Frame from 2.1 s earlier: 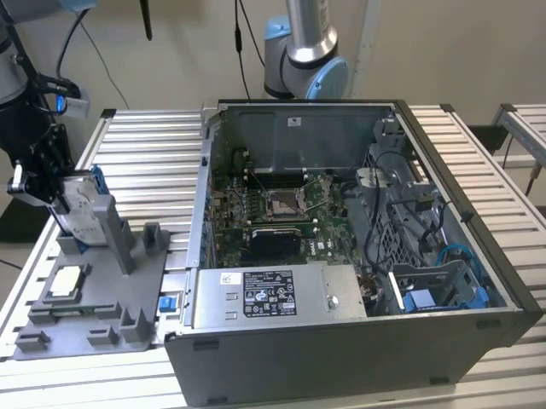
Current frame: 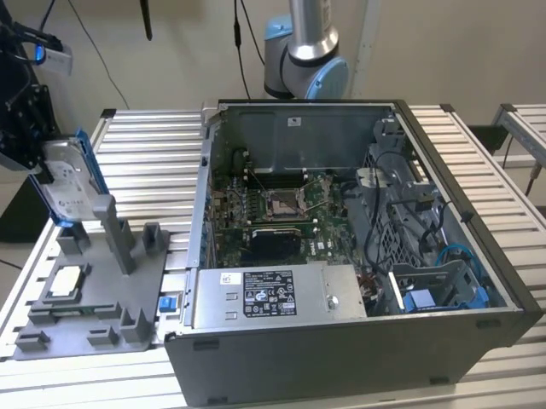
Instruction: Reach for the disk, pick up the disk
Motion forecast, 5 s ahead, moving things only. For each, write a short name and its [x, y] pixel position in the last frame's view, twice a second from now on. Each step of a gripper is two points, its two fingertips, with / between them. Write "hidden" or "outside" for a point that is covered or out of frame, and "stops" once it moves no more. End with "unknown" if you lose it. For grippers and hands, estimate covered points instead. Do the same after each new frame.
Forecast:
hard disk in blue caddy: [69, 181] [67, 176] [64, 171] [62, 166] [60, 161] [58, 156] [56, 150] [53, 145] [51, 139] [48, 133] [45, 127]
black robot gripper: [46, 182]/[49, 176] [44, 177]/[47, 171] [41, 172]/[45, 166] [39, 167]/[42, 161] [36, 162]/[39, 156] [33, 157]/[37, 151] [30, 151]/[34, 146] [28, 146]/[32, 141] [25, 141]/[29, 136] [22, 135]/[26, 130] [19, 129]/[23, 124]

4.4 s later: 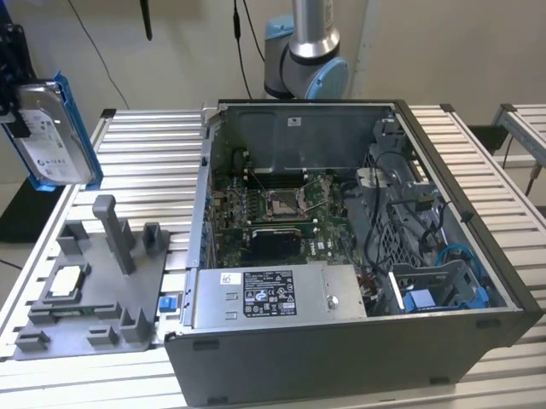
hard disk in blue caddy: [49, 135] [46, 129] [42, 123] [39, 118] [36, 111] [32, 102] [27, 92] [21, 79] [17, 69] [14, 62] [9, 54]
black robot gripper: [22, 136]/[26, 131] [19, 130]/[23, 125] [16, 124]/[21, 119] [14, 118]/[18, 113] [10, 112]/[14, 107] [6, 103]/[10, 98] [1, 93]/[6, 89] outside outside outside outside

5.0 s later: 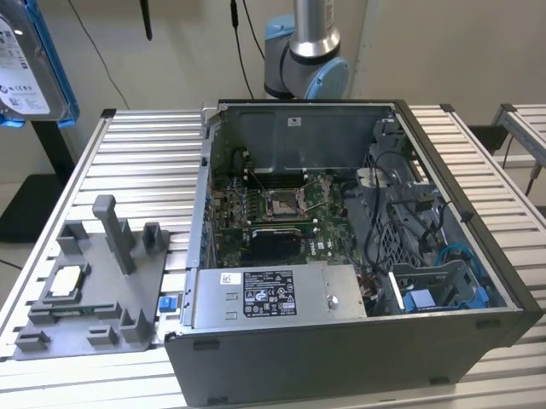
hard disk in blue caddy: [9, 54] [9, 54] [12, 54] [19, 53] [31, 52] [48, 52] [64, 52] [70, 50] [70, 46] [69, 43] [68, 39]
black robot gripper: outside outside outside outside outside [16, 50]/[21, 47] [34, 50]/[39, 47] [41, 48]/[46, 45] [40, 44]/[45, 41] [40, 40]/[45, 37] [39, 37]/[44, 33]

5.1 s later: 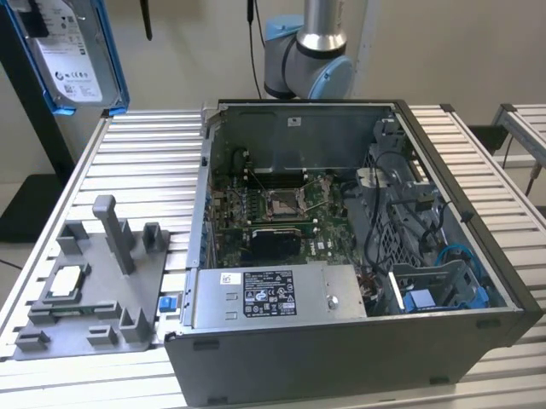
hard disk in blue caddy: [68, 38] [83, 38] [98, 38] [113, 38] [129, 37] [145, 37] [162, 37] [178, 37] [195, 37] [210, 36] [227, 36]
black robot gripper: [39, 36]/[44, 32] [55, 36]/[60, 32] [71, 35]/[75, 32] [87, 35]/[91, 32] [104, 35]/[107, 31] [121, 35]/[124, 31] [139, 34]/[142, 31] [157, 34]/[159, 31] [175, 34]/[177, 31] [190, 34]/[192, 31] [208, 34]/[210, 31]

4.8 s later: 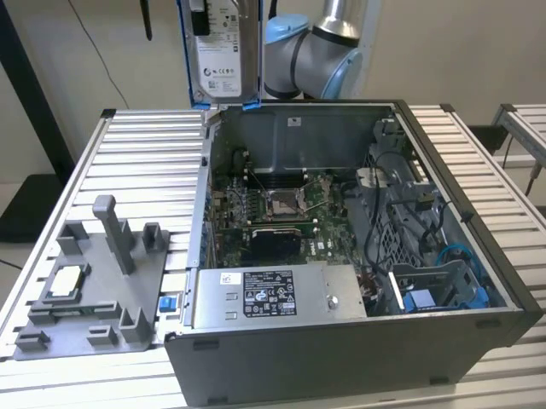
hard disk in blue caddy: [221, 36] [237, 36] [253, 36] [270, 35] [288, 35] [305, 35] [321, 35] [337, 35] [352, 35] [367, 35] [378, 35]
black robot gripper: [201, 34]/[203, 31] [218, 34]/[220, 31] [236, 34]/[236, 31] [253, 34]/[254, 31] [271, 34]/[271, 31] [288, 34]/[288, 31] [304, 34]/[303, 31] [320, 34]/[319, 31] [336, 34]/[334, 31] [350, 34]/[349, 31] [362, 34]/[360, 31]

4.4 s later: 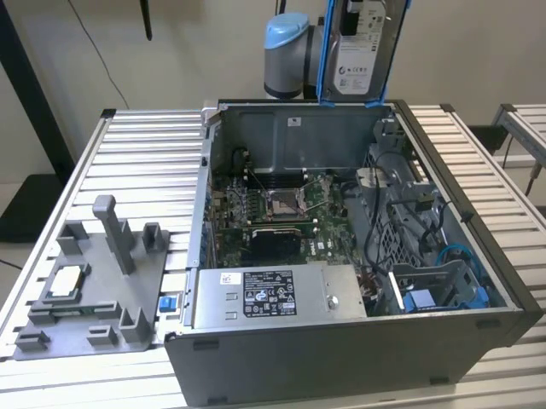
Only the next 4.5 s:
hard disk in blue caddy: [364, 35] [376, 35] [387, 35] [399, 36] [408, 36] [409, 36] [411, 36] [413, 38] [415, 40] [418, 43]
black robot gripper: [348, 34]/[346, 31] [360, 34]/[358, 31] [371, 35]/[369, 31] [383, 35]/[381, 31] [393, 35]/[390, 32] [393, 35]/[391, 32] [395, 36]/[392, 33] [396, 38]/[394, 35] [399, 40]/[396, 37] [401, 43]/[398, 39]

